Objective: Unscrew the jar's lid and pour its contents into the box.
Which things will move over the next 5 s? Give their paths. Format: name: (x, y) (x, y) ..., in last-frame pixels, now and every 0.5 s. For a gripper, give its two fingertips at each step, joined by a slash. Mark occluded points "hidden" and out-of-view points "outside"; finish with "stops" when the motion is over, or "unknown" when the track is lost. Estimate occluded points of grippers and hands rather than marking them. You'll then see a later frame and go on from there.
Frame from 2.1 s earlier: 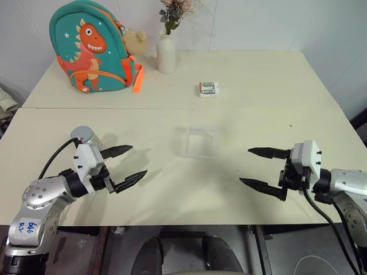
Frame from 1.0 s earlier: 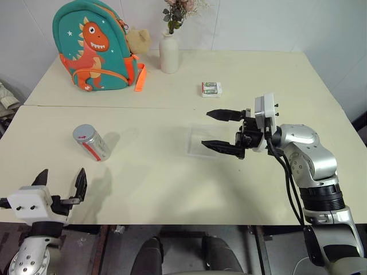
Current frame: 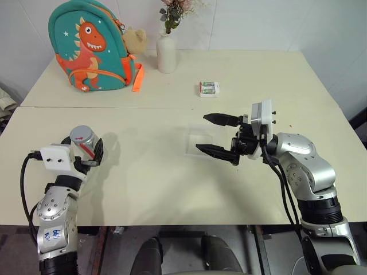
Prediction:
silver jar with red stripe: (89, 145) (95, 142) (137, 138) (166, 148) (168, 151) (172, 154) (173, 154) (168, 150) stops
grey jar lid with red mark: (81, 134) (88, 131) (132, 122) (164, 132) (167, 135) (171, 139) (172, 140) (167, 135) stops
left gripper: (70, 136)/(101, 138) (82, 133)/(106, 133) (131, 124)/(150, 134) (164, 131)/(178, 149) (167, 133)/(181, 151) (172, 136)/(186, 156) (172, 137)/(186, 159) (167, 134)/(181, 153) stops
right gripper: (203, 117)/(196, 145) (199, 115)/(191, 144) (181, 107)/(170, 137) (162, 112)/(151, 139) (159, 118)/(151, 142) (159, 125)/(159, 147) (159, 124)/(165, 152) (156, 114)/(159, 147) (150, 115)/(147, 146) (161, 112)/(162, 143) (183, 105)/(183, 132)

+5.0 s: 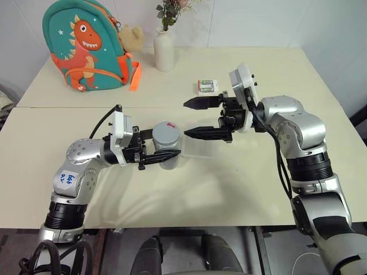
silver jar with red stripe: (167, 148) (170, 148) (170, 147) (168, 146) (168, 147) (167, 147) (168, 147) (167, 147) (164, 146) (161, 143) (159, 137)
grey jar lid with red mark: (166, 133) (168, 133) (169, 132) (166, 131) (166, 132) (166, 132) (166, 133) (173, 127) (206, 100) (240, 110) (246, 137)
left gripper: (166, 132)/(181, 151) (169, 133)/(183, 152) (169, 132)/(183, 151) (167, 130)/(182, 149) (166, 131)/(182, 151) (166, 131)/(181, 151) (166, 131)/(181, 151) (166, 131)/(181, 150) (163, 131)/(178, 149) (159, 128)/(174, 145) (157, 122)/(173, 139)
right gripper: (183, 105)/(183, 132) (150, 117)/(151, 149) (158, 114)/(158, 144) (172, 109)/(174, 138) (175, 112)/(177, 139) (173, 114)/(176, 142) (160, 118)/(165, 147) (162, 116)/(164, 138) (200, 90)/(195, 107) (238, 102)/(228, 112) (249, 126)/(237, 135)

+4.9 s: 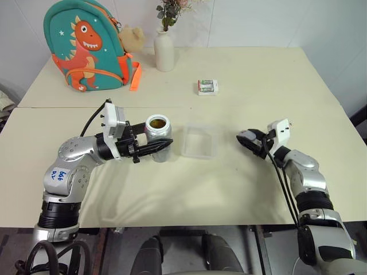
silver jar with red stripe: (159, 138) (158, 132) (159, 119) (175, 101) (198, 86) (201, 87) (176, 87) (126, 107) (97, 125) (95, 129) (95, 130)
small brown capsule: hidden hidden hidden hidden hidden (210, 131) (214, 149) (213, 148) (212, 148) stops
left gripper: (157, 124)/(173, 140) (155, 117)/(171, 133) (159, 107)/(173, 121) (181, 97)/(193, 103) (206, 89)/(214, 83) (208, 89)/(218, 90) (180, 86)/(192, 85) (120, 101)/(138, 101) (83, 117)/(107, 117) (76, 124)/(108, 128) (73, 137)/(98, 149)
right gripper: (248, 129)/(236, 136) (255, 112)/(240, 128) (251, 106)/(242, 134) (246, 113)/(236, 139) (244, 113)/(233, 136) (243, 112)/(230, 133) (240, 112)/(227, 133) (234, 112)/(222, 134) (228, 112)/(218, 135) (228, 114)/(220, 139) (245, 121)/(237, 147)

